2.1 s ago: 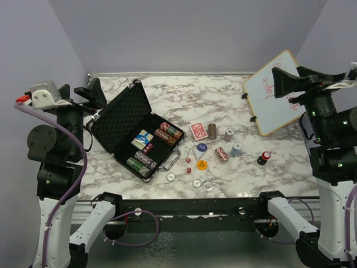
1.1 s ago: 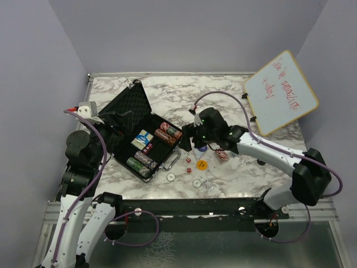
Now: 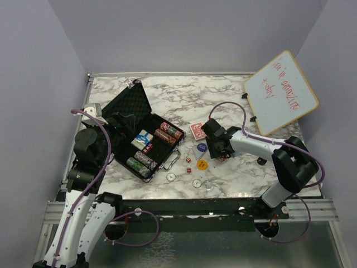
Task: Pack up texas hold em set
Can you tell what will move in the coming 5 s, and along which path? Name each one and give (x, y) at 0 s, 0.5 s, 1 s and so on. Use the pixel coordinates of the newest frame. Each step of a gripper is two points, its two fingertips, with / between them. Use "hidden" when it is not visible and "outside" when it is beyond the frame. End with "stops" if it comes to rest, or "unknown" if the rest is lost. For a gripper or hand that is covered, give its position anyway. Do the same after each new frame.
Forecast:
red and white chip stack: (221, 154) hidden hidden hidden (149, 136) (122, 149) (119, 151) (119, 152) (119, 153) (120, 154) (122, 155)
robot's left gripper: (113, 118)/(133, 114) (114, 119)/(133, 115) (115, 120)/(133, 115) (114, 119)/(133, 114) (89, 111)/(110, 105) (79, 117)/(101, 108) (77, 118)/(99, 109) (79, 119)/(101, 110) (80, 120)/(102, 110) (81, 120)/(103, 111) (83, 121)/(104, 112)
robot's right gripper: (215, 155)/(226, 152) (215, 158)/(225, 156) (215, 159)/(225, 157) (207, 150)/(213, 149) (145, 150)/(151, 146) (120, 152)/(125, 148) (121, 156)/(126, 152) (122, 158)/(127, 154) (123, 160)/(128, 156) (124, 161)/(129, 157) (126, 161)/(131, 157)

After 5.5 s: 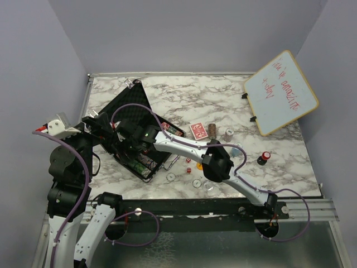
brown chip stack: (212, 131) (212, 131) (212, 131) (212, 131) (212, 131) (206, 127) (168, 119) (150, 120) (147, 122) (147, 124) (148, 125)
robot's left gripper: (83, 122)/(105, 112) (83, 122)/(105, 113) (102, 118)/(123, 114) (116, 119)/(135, 117) (118, 120)/(137, 118) (118, 120)/(137, 119) (112, 121)/(131, 118) (93, 130)/(112, 120) stops
robot's right gripper: (123, 162)/(132, 155) (137, 148)/(146, 140) (200, 125)/(217, 123) (210, 130)/(222, 131) (209, 132)/(217, 133) (207, 130)/(213, 129) (162, 118)/(167, 115) (148, 120)/(152, 117) (147, 128)/(151, 124) (147, 128)/(151, 124) (150, 130)/(154, 126)

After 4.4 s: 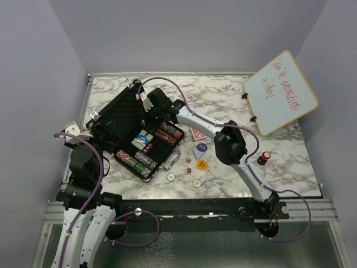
light blue chip stack: hidden hidden hidden hidden (237, 149) (237, 149) (236, 149) (218, 144) (190, 142) (175, 144) (174, 145)
robot's left gripper: (92, 132)/(111, 122) (92, 132)/(111, 122) (92, 132)/(111, 122) (94, 131)/(113, 121) (112, 123)/(131, 121) (125, 120)/(143, 123) (131, 121)/(148, 126) (137, 124)/(152, 129) (159, 136)/(168, 144) (171, 146)/(175, 153) (174, 149)/(175, 152)
robot's right gripper: (147, 129)/(151, 125) (149, 129)/(153, 125) (150, 131)/(154, 127) (149, 133)/(158, 124) (192, 109)/(211, 104) (228, 133)/(247, 137) (232, 145)/(242, 148) (224, 142)/(231, 143) (185, 139)/(188, 136) (174, 146)/(175, 141) (171, 144)/(172, 138)

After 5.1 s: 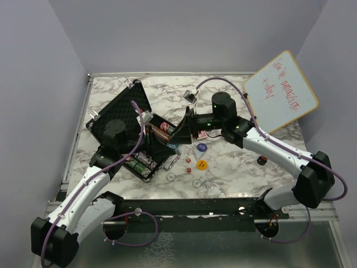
light blue chip stack: (173, 145) (163, 126) (160, 125) (157, 124) (151, 128) (144, 135) (137, 142) (132, 147) stops
robot's left gripper: (173, 148)/(175, 151) (162, 134)/(166, 134) (159, 133)/(164, 132) (159, 133)/(163, 132) (141, 137)/(155, 134) (101, 127)/(120, 121) (93, 109)/(115, 102) (93, 110)/(115, 102) (95, 110)/(117, 103) (97, 109)/(119, 102) (98, 109)/(120, 103)
robot's right gripper: (169, 141)/(171, 135) (159, 130)/(168, 128) (156, 126)/(164, 127) (154, 126)/(159, 126) (151, 127)/(157, 128) (138, 133)/(144, 131) (125, 143)/(130, 140) (128, 149)/(133, 146) (126, 153)/(134, 147) (129, 152)/(139, 145) (161, 120)/(176, 115)

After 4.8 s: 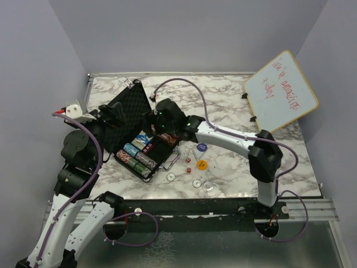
pinkish gray chip stack: hidden hidden (226, 135) (215, 135) (204, 135) (189, 147) (186, 151) (184, 149) (178, 140) (168, 128) (162, 126)
robot's left gripper: (97, 109)/(119, 102) (100, 108)/(122, 103) (106, 107)/(128, 103) (118, 112)/(139, 110) (153, 129)/(166, 132) (177, 145)/(181, 149) (184, 155)/(185, 159) (185, 158)/(186, 160) (179, 145)/(182, 147) (167, 134)/(172, 135) (162, 132)/(167, 132)
robot's right gripper: (145, 130)/(158, 123) (200, 122)/(217, 121) (226, 130)/(239, 133) (224, 133)/(231, 134) (204, 131)/(209, 129) (187, 147)/(187, 143) (185, 153)/(183, 148) (184, 154)/(182, 149) (179, 138)/(183, 131) (163, 132)/(173, 130) (161, 129)/(170, 129)

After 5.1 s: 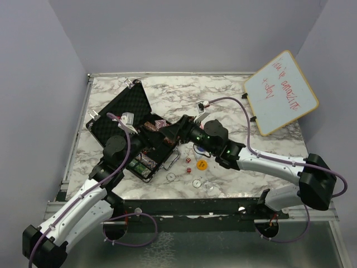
pinkish gray chip stack: (161, 126) (160, 126) (154, 124) (153, 123) (158, 117) (157, 118) stops
robot's left gripper: (161, 132)/(166, 132) (162, 134)/(166, 134) (157, 132)/(162, 132) (132, 135)/(146, 131) (109, 130)/(127, 123) (112, 130)/(131, 123) (112, 131)/(130, 124) (112, 132)/(130, 124) (112, 132)/(130, 124) (118, 132)/(136, 126) (122, 133)/(141, 128)
robot's right gripper: (161, 127)/(171, 127) (157, 126)/(163, 126) (151, 125)/(156, 124) (149, 120)/(155, 119) (151, 114)/(156, 110) (150, 117)/(154, 113) (152, 118)/(156, 114) (149, 123)/(156, 115) (152, 121)/(159, 115) (175, 119)/(190, 113) (185, 130)/(200, 126)

